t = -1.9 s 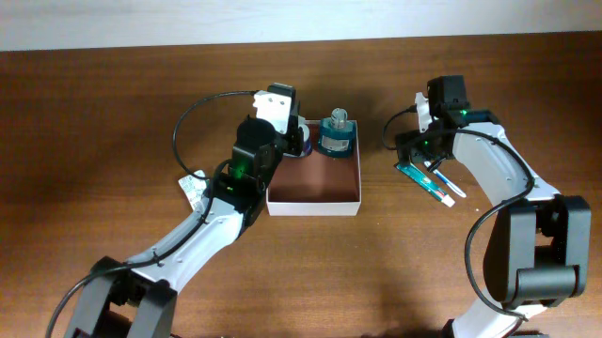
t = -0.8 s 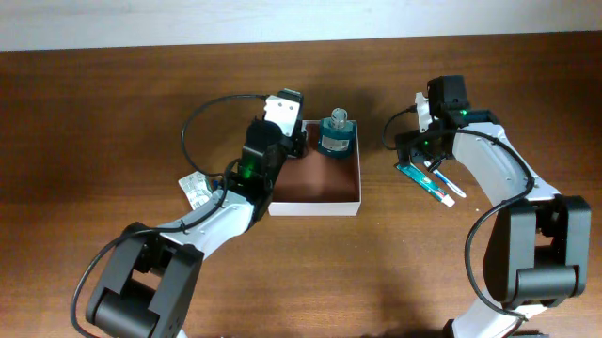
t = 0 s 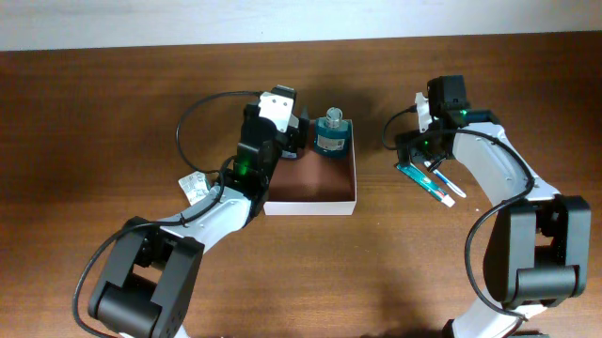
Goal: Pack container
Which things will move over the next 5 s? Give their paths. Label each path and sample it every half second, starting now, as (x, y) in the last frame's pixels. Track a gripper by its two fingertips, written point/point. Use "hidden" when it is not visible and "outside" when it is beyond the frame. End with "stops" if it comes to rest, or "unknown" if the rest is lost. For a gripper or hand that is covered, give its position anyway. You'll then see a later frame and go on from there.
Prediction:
robot's left gripper: (269, 96)/(306, 106) (271, 95)/(314, 109) (267, 82)/(313, 97) (192, 102)/(244, 105) (179, 163)/(225, 156) (193, 181)/(237, 174) (175, 194)/(215, 176) (183, 198)/(218, 179) (187, 192)/(212, 177) (185, 191)/(200, 181) (179, 201)/(209, 182)

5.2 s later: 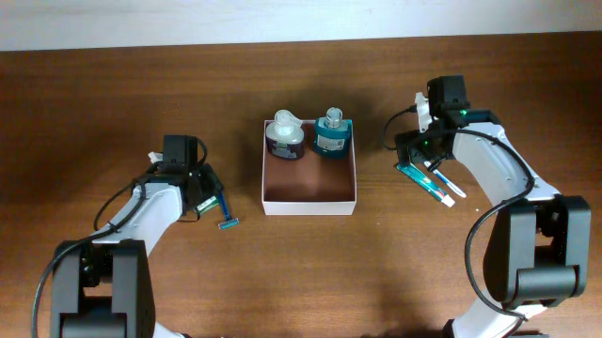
small green and white packet: (198, 192) (196, 193) hidden hidden (260, 150) (293, 170) (289, 177) stops
robot's left gripper: (179, 204)/(210, 184) (186, 204)/(205, 193) (187, 198)/(204, 190) (179, 142)/(199, 135) (259, 156)/(279, 155) (284, 171)/(302, 172) (274, 174)/(295, 175) (266, 162)/(296, 162) (206, 180)/(230, 175) (212, 207)/(233, 202) (223, 208)/(231, 206)

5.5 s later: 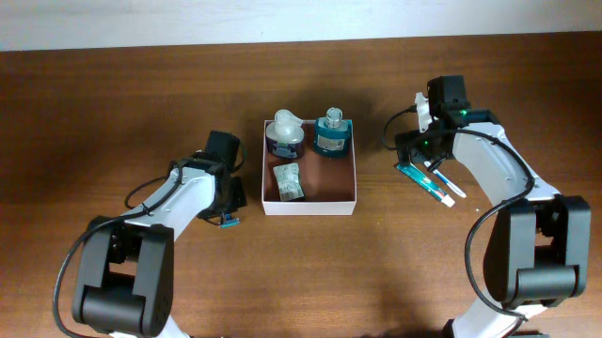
blue disposable razor: (226, 203) (227, 164) (294, 160) hidden hidden (273, 179) stops
blue and white toothbrush: (434, 169) (434, 169) (434, 169) (434, 169) (434, 169) (434, 169) (434, 169) (434, 169) (433, 170) (437, 162) (392, 154)
robot's left gripper: (224, 207)/(227, 206) (230, 163)/(233, 163) (294, 161)/(297, 162) (285, 170)/(288, 170) (277, 172)/(300, 172) (192, 135)/(235, 124) (173, 152)/(220, 137) stops
robot's right gripper: (402, 154)/(443, 147) (402, 154)/(443, 147) (402, 154)/(443, 147) (402, 154)/(443, 147) (402, 154)/(443, 147) (402, 154)/(443, 147) (402, 154)/(443, 147) (401, 163)/(434, 146) (414, 161)/(431, 154) (421, 164)/(422, 164) (384, 145)/(384, 145)

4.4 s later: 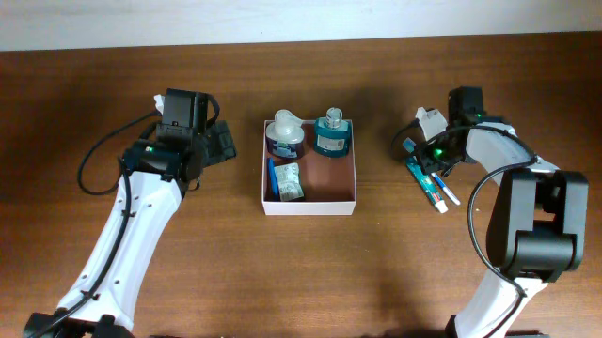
blue and white toothbrush: (432, 172) (411, 151) (344, 164) (327, 168) (323, 168) (317, 169) (311, 175) stops
robot's right gripper: (420, 162)/(420, 162) (410, 138)/(410, 138) (319, 157)/(319, 156) (315, 161)/(315, 161) (310, 157)/(310, 157) (310, 159)/(311, 159) (310, 174)/(327, 166) (419, 168)/(449, 161) (418, 193)/(442, 186) (417, 196)/(434, 191) (424, 194)/(425, 194)

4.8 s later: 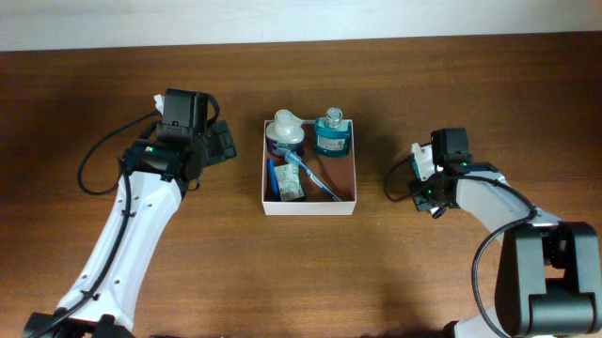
teal toothpaste tube: (425, 186) (421, 181) (337, 158) (315, 162) (318, 170) stops
robot's right gripper: (420, 195)/(429, 193) (421, 193)/(421, 193) (338, 163)/(338, 163) (315, 167)/(316, 167) (308, 178)/(328, 161) (320, 159)/(359, 122) (319, 143)/(361, 103) (353, 137)/(407, 86) (409, 208)/(468, 174) (397, 214)/(449, 188) (397, 216)/(445, 194)

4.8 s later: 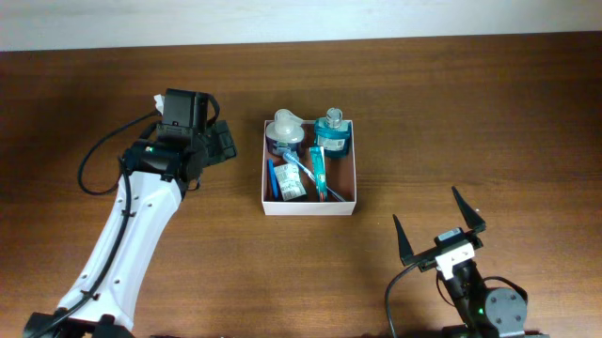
robot's left gripper: (175, 153)/(221, 139) (175, 153)/(221, 139) (175, 153)/(221, 139) (174, 155)/(221, 141) (166, 187)/(213, 171) (162, 226)/(206, 210) (154, 227)/(198, 214) (149, 220)/(199, 214) stops

